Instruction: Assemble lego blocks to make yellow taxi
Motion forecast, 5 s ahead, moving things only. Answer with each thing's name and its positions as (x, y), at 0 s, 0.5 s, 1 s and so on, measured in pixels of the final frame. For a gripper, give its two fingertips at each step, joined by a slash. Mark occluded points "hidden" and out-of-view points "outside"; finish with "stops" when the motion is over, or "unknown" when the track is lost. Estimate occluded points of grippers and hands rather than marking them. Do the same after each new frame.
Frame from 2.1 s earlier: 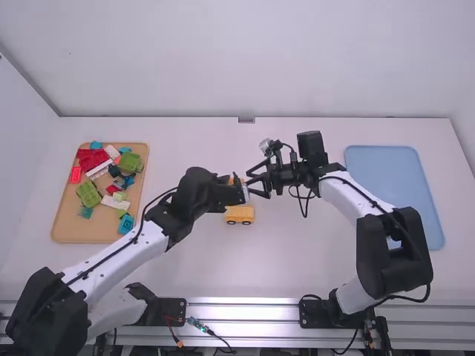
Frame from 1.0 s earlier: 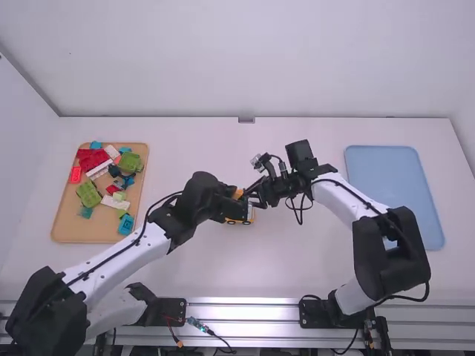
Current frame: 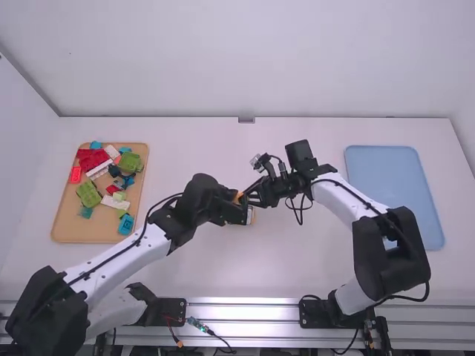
yellow lego brick: (239, 197) (239, 197) (239, 197) (240, 197) (247, 192) (260, 199) (266, 204) (263, 208) (256, 212) (250, 212) (249, 211)
robot's left gripper: (236, 192)/(236, 197) (237, 191)/(236, 196) (238, 191)/(237, 197) (238, 190)/(237, 199) (234, 176)/(235, 208) (215, 164)/(223, 197) (215, 168)/(221, 201) (224, 180)/(227, 212) (230, 193)/(230, 222) (236, 205)/(238, 236) (235, 201)/(238, 229)
robot's right gripper: (240, 199)/(243, 194) (240, 199)/(243, 194) (239, 200)/(242, 195) (238, 200)/(240, 196) (247, 194)/(249, 190) (259, 203)/(261, 195) (266, 208)/(266, 199) (263, 212)/(263, 203) (255, 217)/(255, 208) (251, 215)/(251, 206) (249, 216)/(250, 207)

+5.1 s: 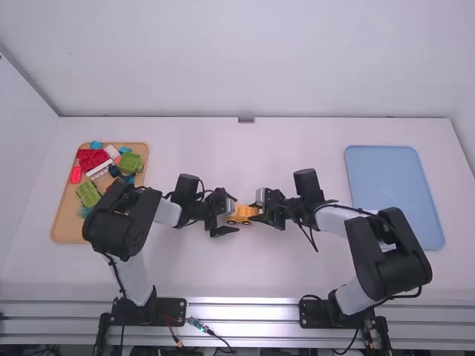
robot's left gripper: (236, 201)/(239, 229) (241, 207)/(242, 226) stops

